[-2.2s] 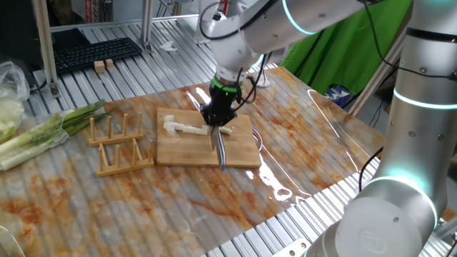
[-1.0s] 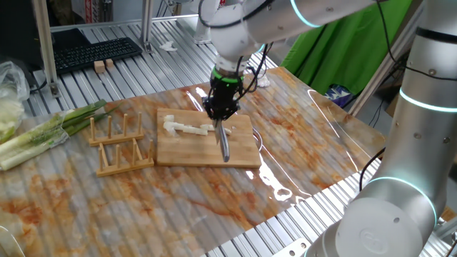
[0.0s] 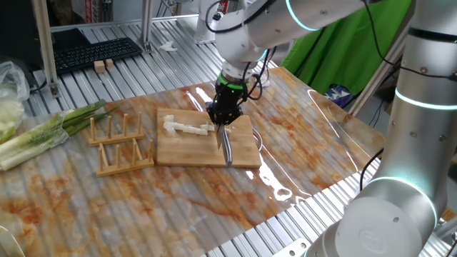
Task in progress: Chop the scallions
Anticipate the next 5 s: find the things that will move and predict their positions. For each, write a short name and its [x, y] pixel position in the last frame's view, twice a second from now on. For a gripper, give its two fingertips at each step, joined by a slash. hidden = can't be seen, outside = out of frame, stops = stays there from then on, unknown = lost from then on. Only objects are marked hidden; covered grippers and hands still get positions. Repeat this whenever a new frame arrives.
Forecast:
steel kitchen knife: [222, 135] [221, 134] [221, 134] [221, 132] [225, 128] [226, 128] [225, 138] [224, 133] [227, 128] stops
gripper: [217, 131]/[217, 131] [215, 132]/[215, 132] [214, 131]/[215, 131] [217, 127]/[217, 127] [222, 123]/[223, 123] [222, 125]/[222, 125] [220, 134]/[220, 134] [220, 129]/[220, 129] [223, 124]/[223, 124] stops

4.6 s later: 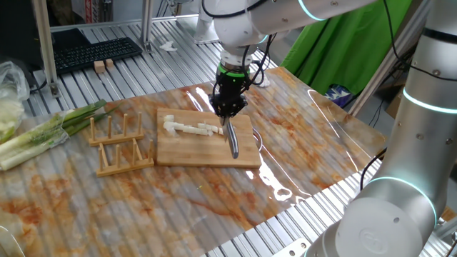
steel kitchen knife: [227, 127] [227, 126] [227, 127] [230, 127] [230, 128] [229, 133] [227, 137] [227, 133] [231, 126] stops
gripper: [223, 124]/[223, 124] [222, 123]/[223, 123] [222, 123]/[223, 123] [229, 124]/[229, 124] [226, 125]/[227, 125] [225, 130]/[226, 130] [224, 134]/[224, 134] [223, 131]/[223, 131] [229, 125]/[229, 125] stops

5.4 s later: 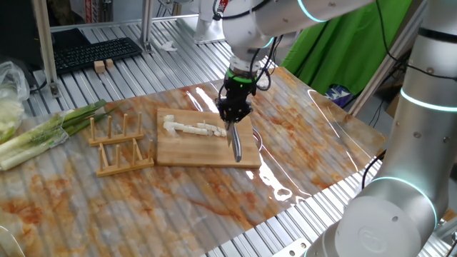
steel kitchen knife: [231, 131] [228, 138] [226, 138] [228, 133] [230, 128] [222, 124] [208, 122] [197, 122] stops
gripper: [228, 128]/[228, 128] [225, 134]/[225, 134] [223, 133]/[224, 133] [226, 126]/[226, 126] [226, 123]/[226, 123] [218, 121]/[218, 121] [203, 117]/[203, 117] [190, 117]/[190, 117] stops

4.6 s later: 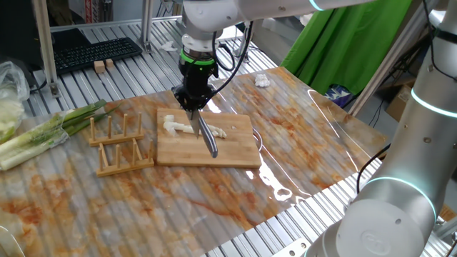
steel kitchen knife: [198, 124] [199, 124] [194, 124] [172, 120] [155, 120] [144, 126] [143, 130] [140, 135] stops
gripper: [190, 118]/[190, 118] [190, 118]/[190, 118] [186, 118]/[186, 118] [165, 115]/[165, 115] [149, 114]/[149, 114] [141, 120]/[141, 120] [138, 124]/[138, 124] [136, 130]/[136, 130] stops

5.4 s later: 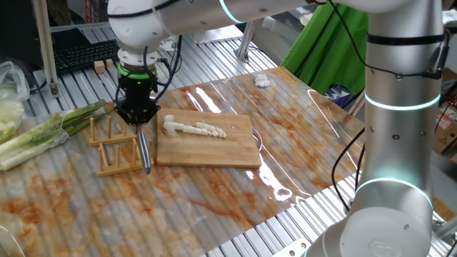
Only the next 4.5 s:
steel kitchen knife: [139, 135] [139, 140] [138, 144] [138, 147] stops
gripper: [137, 132]/[137, 132] [137, 135]/[137, 135] [134, 138]/[135, 138] [134, 143]/[134, 143] [134, 144]/[135, 144] [134, 144]/[136, 144] [132, 142]/[138, 141] [136, 133]/[143, 133] [146, 124]/[153, 123] [156, 118]/[162, 117]

